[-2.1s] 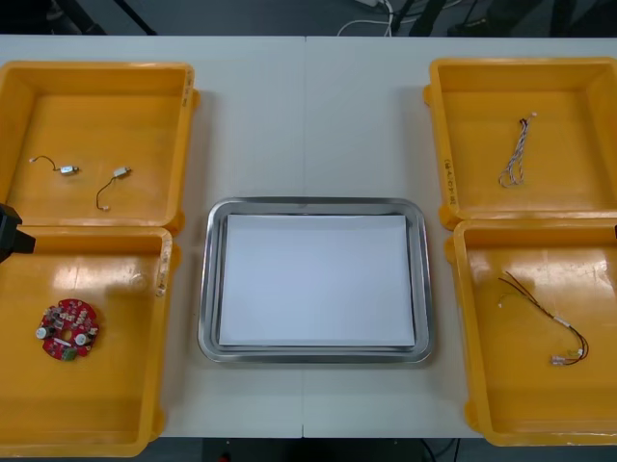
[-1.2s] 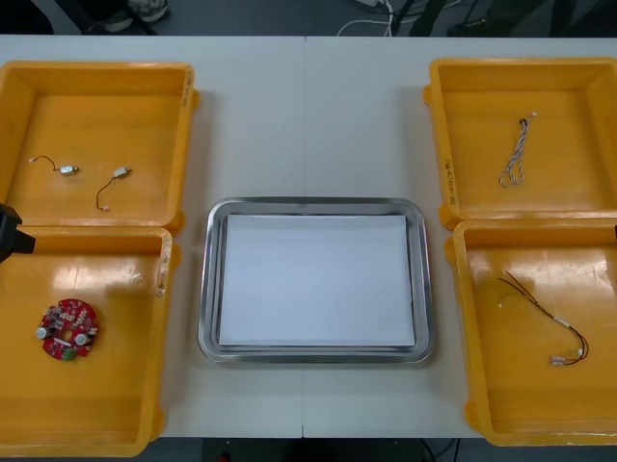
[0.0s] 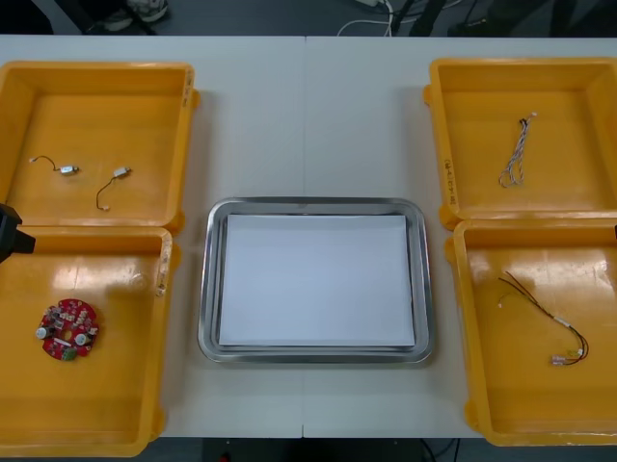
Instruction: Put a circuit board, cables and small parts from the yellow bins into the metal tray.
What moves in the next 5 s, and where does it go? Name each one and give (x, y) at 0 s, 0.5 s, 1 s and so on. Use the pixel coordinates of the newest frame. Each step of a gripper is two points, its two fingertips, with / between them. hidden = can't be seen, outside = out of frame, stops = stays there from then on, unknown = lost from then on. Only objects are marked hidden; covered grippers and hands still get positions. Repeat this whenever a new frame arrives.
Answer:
robot's left gripper: (33, 247)/outside (33, 247)/outside (33, 247)/outside (33, 247)/outside (34, 247)/outside (33, 259)/outside (30, 281)/outside (40, 300)/(6, 291) (51, 317)/(22, 303) (62, 335)/(34, 319) (77, 344)/(51, 327)
robot's right gripper: (615, 236)/outside (615, 236)/outside (615, 236)/outside (615, 236)/outside (612, 238)/outside (605, 255)/outside (589, 305)/outside (560, 319)/(589, 316) (558, 310)/(584, 300) (545, 319)/(570, 307) (545, 319)/(569, 303)

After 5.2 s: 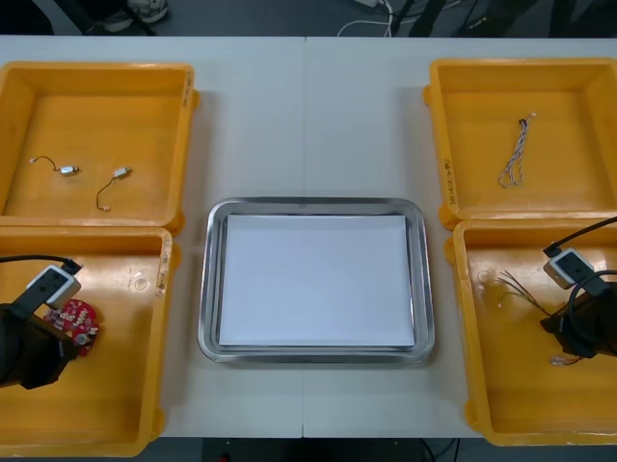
red round circuit board: (67, 329) (67, 329) (67, 329) (69, 329) (70, 329) (77, 330) (85, 331) (67, 320) (53, 297) (68, 268) (104, 244)
red, black and yellow wire harness: (549, 320) (549, 320) (548, 320) (547, 317) (559, 328) (582, 308) (608, 279) (602, 258) (580, 244) (551, 239) (524, 237)
robot's left gripper: (81, 349)/(55, 332) (89, 357)/(63, 340) (92, 362)/(67, 345) (92, 366)/(67, 348) (93, 366)/(68, 349) (86, 361)/(83, 359) (86, 361)/(82, 358) (68, 361)/(65, 359) (50, 329)/(46, 327) (46, 299)/(42, 296) (101, 265)/(97, 263)
robot's right gripper: (542, 323)/(566, 307) (544, 326)/(568, 309) (542, 322)/(565, 306) (550, 316)/(550, 316) (565, 331)/(566, 331) (599, 321)/(599, 320) outside outside (601, 235)/(601, 234) (555, 233)/(555, 232) (529, 233)/(530, 233)

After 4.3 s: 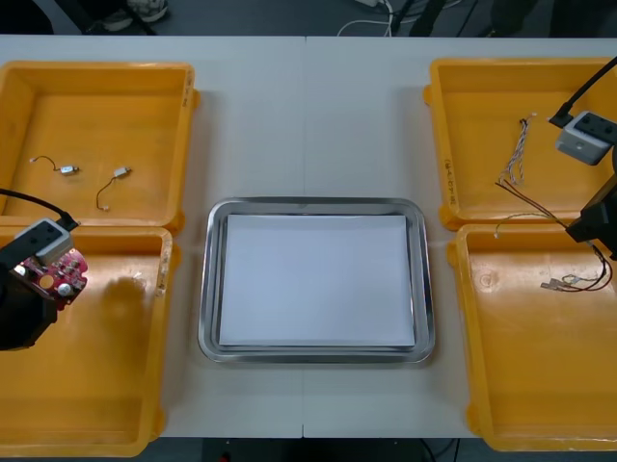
red round circuit board: (53, 277) (89, 254) (126, 230) (177, 238) (220, 259) (245, 284) (256, 299) stops
red, black and yellow wire harness: (561, 240) (535, 238) (508, 236) (488, 242) (480, 244) stops
robot's left gripper: (47, 311)/(43, 308) (80, 271)/(76, 269) (129, 261)/(125, 260) (183, 271)/(179, 269) (226, 283)/(222, 281) (245, 310)/(242, 307) (252, 328)/(249, 325) (258, 331)/(255, 328) (262, 328)/(259, 325) (260, 327)/(256, 324) (268, 334)/(248, 319)
robot's right gripper: (568, 234)/(569, 234) (541, 234)/(542, 234) (515, 227)/(515, 227) (489, 233)/(490, 232) stops

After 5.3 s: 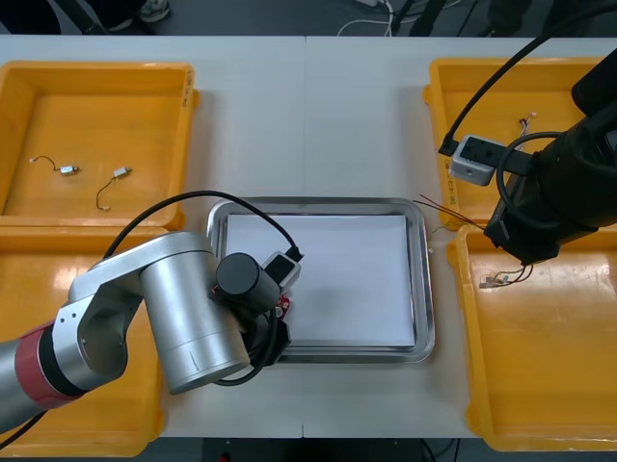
red, black and yellow wire harness: (480, 244) (469, 254) (429, 278) (394, 293) (375, 306) (364, 310) (361, 315) stops
robot's left gripper: (273, 336)/(248, 317) (264, 329)/(236, 309) (227, 277)/(195, 264) (189, 232)/(155, 227) (130, 213)/(98, 206) (85, 196)/(54, 185) (73, 186)/(41, 180) (73, 169)/(42, 167) (71, 163)/(40, 161) (69, 169)/(39, 165) (72, 174)/(43, 170)
robot's right gripper: (488, 233)/(488, 233) (480, 246)/(480, 245) (437, 264)/(437, 263) (400, 278)/(400, 278) (382, 294)/(382, 294) (369, 297)/(369, 297) (366, 306)/(366, 305) (367, 314)/(366, 289) (373, 313)/(371, 281) (390, 291)/(392, 258) (420, 212)/(433, 182)

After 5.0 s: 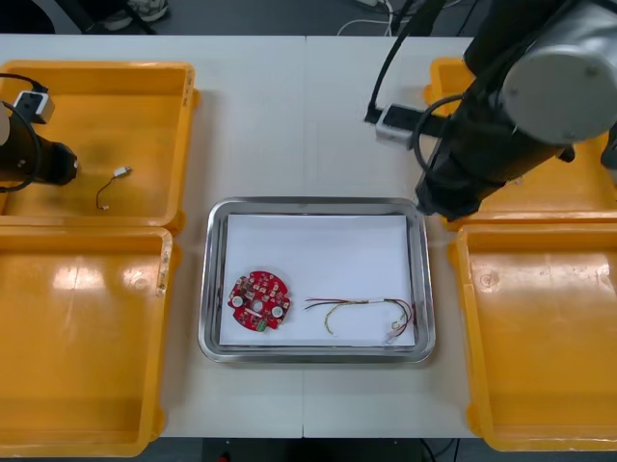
robot's left gripper: (72, 174)/(43, 170) (76, 167)/(47, 164) (84, 168)/(55, 164) (88, 172)/(61, 168) (78, 169)/(71, 168) (76, 179)/(70, 178) (47, 169)/(39, 167) (74, 152)/(66, 150) (128, 141)/(121, 138) (201, 165)/(194, 163) (251, 204)/(245, 201)
robot's right gripper: (420, 212)/(433, 182) (482, 147)/(508, 127) (532, 138)/(563, 127) (557, 132)/(591, 125) (545, 117)/(580, 119) (533, 117)/(565, 122) (529, 104)/(559, 110) (525, 104)/(553, 113) (520, 120)/(546, 130) (511, 136)/(535, 147) (505, 146)/(529, 157)

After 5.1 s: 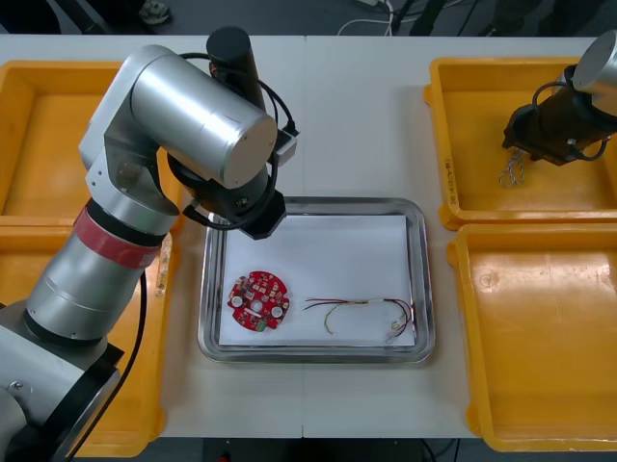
white twisted cable: (517, 154) (517, 154) (517, 154) (516, 154) (521, 149) (531, 142) (540, 134) (514, 132) (488, 131) (454, 158) (415, 205)
robot's left gripper: (254, 216)/(248, 212) (258, 248)/(252, 245) (264, 248)/(258, 244) (260, 252)/(254, 248) (269, 255)/(245, 240) (243, 260)/(217, 245) (223, 208)/(195, 197) (179, 176)/(149, 167) (139, 168)/(107, 164) (133, 162)/(103, 162) (132, 164)/(104, 164)
robot's right gripper: (505, 146)/(529, 157) (505, 143)/(530, 155) (505, 144)/(529, 155) (504, 145)/(529, 154) (517, 149)/(518, 149) (523, 142)/(523, 142) (540, 119)/(541, 119) (556, 95)/(557, 95) (503, 102)/(504, 102) (426, 139)/(427, 139) (399, 204)/(399, 203)

